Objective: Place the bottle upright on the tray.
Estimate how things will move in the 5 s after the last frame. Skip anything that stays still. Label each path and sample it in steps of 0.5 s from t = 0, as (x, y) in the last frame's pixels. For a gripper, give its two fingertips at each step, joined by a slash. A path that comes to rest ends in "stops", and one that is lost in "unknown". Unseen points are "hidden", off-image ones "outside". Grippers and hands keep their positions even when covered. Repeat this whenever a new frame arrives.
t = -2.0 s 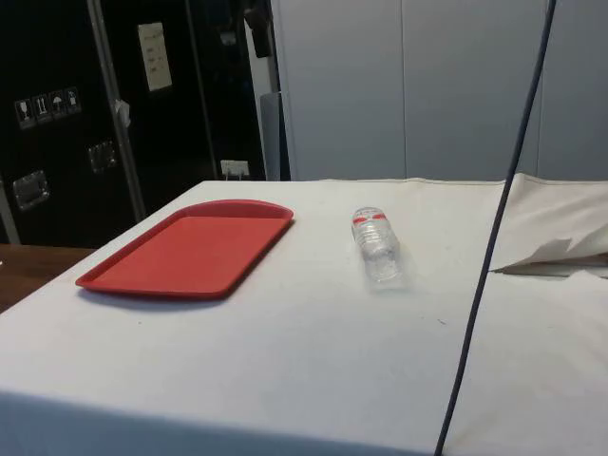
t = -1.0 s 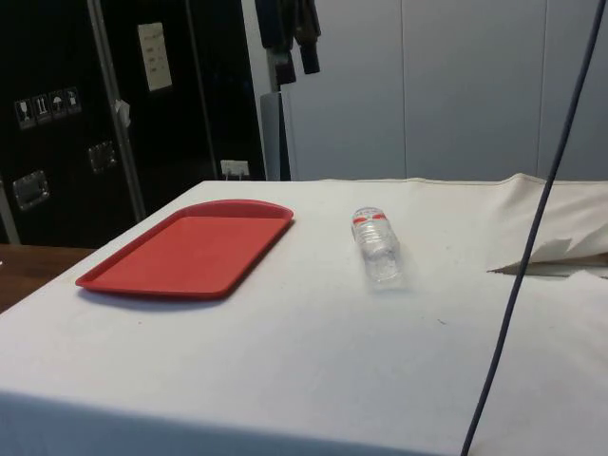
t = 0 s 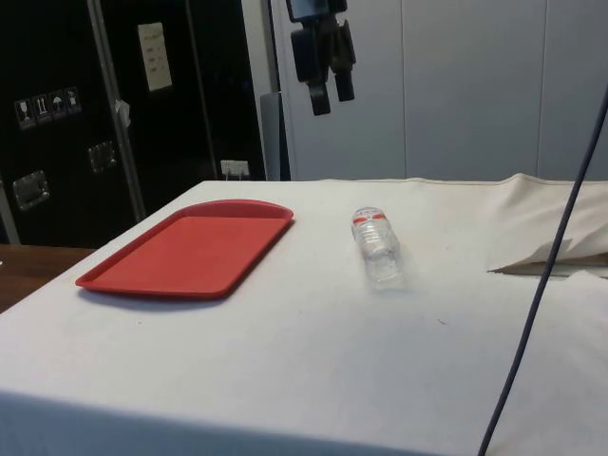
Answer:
black two-finger gripper: (322, 113)/(347, 99) (328, 130)/(354, 115) (329, 144)/(361, 127) (331, 157)/(367, 138) (333, 167)/(374, 146) (334, 173)/(378, 151) (334, 177)/(382, 155) (332, 179)/(382, 156) (321, 178)/(375, 156) (315, 177)/(371, 157) (313, 179)/(370, 160)

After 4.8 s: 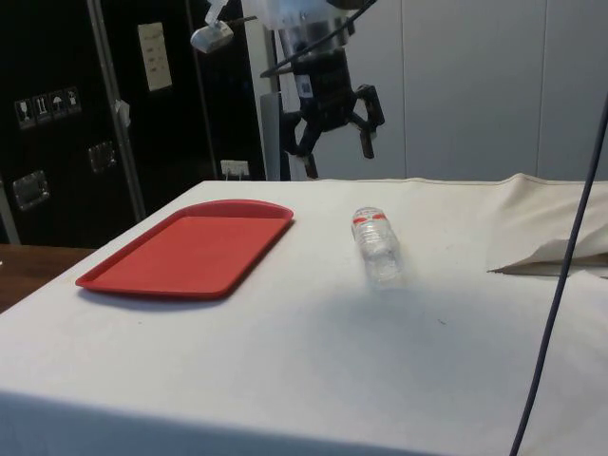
black two-finger gripper: (313, 177)/(369, 158) (313, 181)/(371, 162) (317, 186)/(376, 168) (321, 190)/(381, 173) (320, 190)/(380, 176) (317, 192)/(378, 181) (317, 194)/(378, 183) (329, 191)/(389, 182) (333, 190)/(391, 180) stops

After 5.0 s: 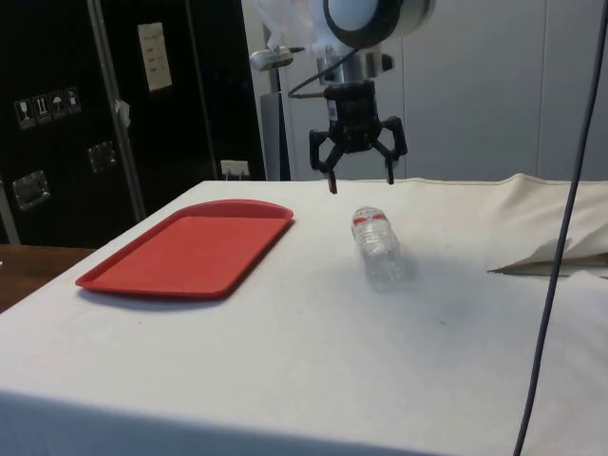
black two-finger gripper: (334, 192)/(391, 183) (336, 189)/(394, 180) (337, 186)/(395, 177) (337, 183)/(395, 174) (337, 181)/(395, 171) (337, 182)/(394, 173) (336, 190)/(393, 181) (337, 199)/(393, 191) (341, 214)/(397, 204) (346, 226)/(401, 215) (348, 231)/(403, 219)

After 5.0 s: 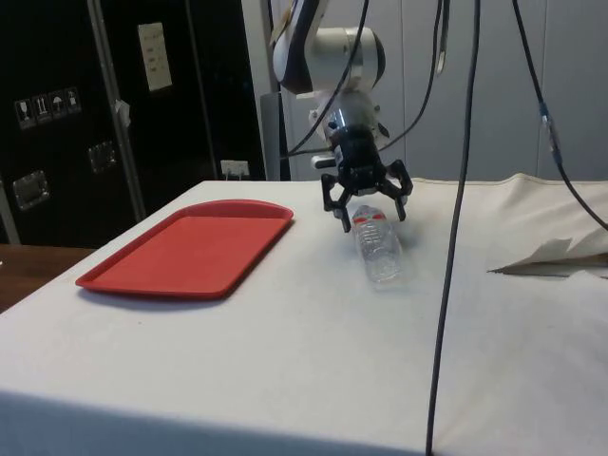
clear plastic bottle: (376, 243) (376, 243) (376, 243) (376, 243) (376, 243) (376, 243) (376, 243) (379, 240) (381, 226) (375, 202) (368, 175)
black two-finger gripper: (348, 231)/(403, 219) (346, 238)/(401, 228) (346, 241)/(401, 230) (347, 237)/(402, 226) (347, 237)/(403, 226) (347, 240)/(403, 230) (349, 243)/(401, 233) (356, 243)/(394, 235) (361, 231)/(384, 226) (355, 208)/(379, 203) (348, 181)/(373, 177)

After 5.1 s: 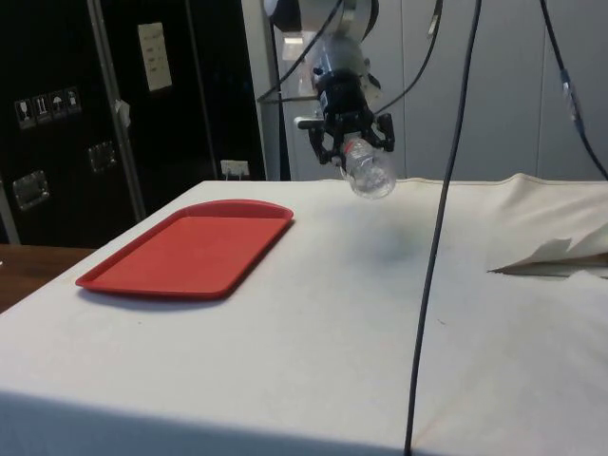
clear plastic bottle: (367, 167) (361, 136) (355, 107) (351, 83) (347, 76) (346, 81) (346, 85) (342, 98) (338, 108) (333, 116) (329, 124)
black two-finger gripper: (346, 174)/(371, 169) (340, 142)/(366, 138) (334, 114)/(360, 110) (328, 92)/(353, 88) (323, 83)/(350, 80) (323, 87)/(349, 83) (323, 90)/(349, 86) (320, 98)/(345, 94) (317, 104)/(342, 100) (313, 108)/(338, 105) (310, 113)/(335, 110)

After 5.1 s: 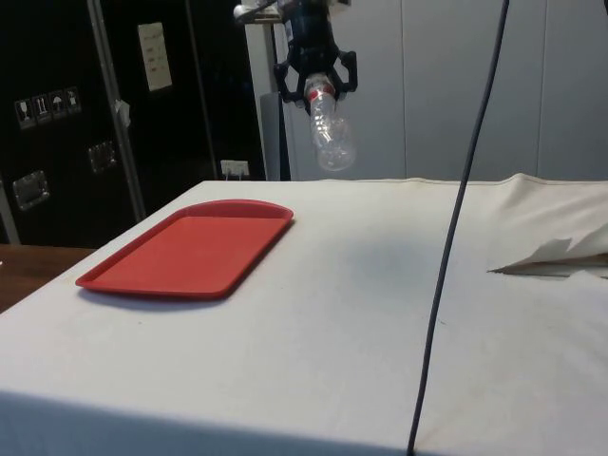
clear plastic bottle: (329, 125) (328, 120) (325, 105) (324, 93) (323, 89) (323, 89) (318, 80) (315, 71) (311, 62) (309, 63) (307, 66)
black two-finger gripper: (310, 114)/(334, 111) (309, 109)/(334, 106) (307, 95)/(332, 92) (304, 84)/(330, 81) (303, 81)/(329, 78) (303, 81)/(329, 78) (298, 72)/(324, 69) (295, 63)/(321, 60) (291, 54)/(318, 51) (289, 54)/(316, 51) (287, 57)/(314, 54)

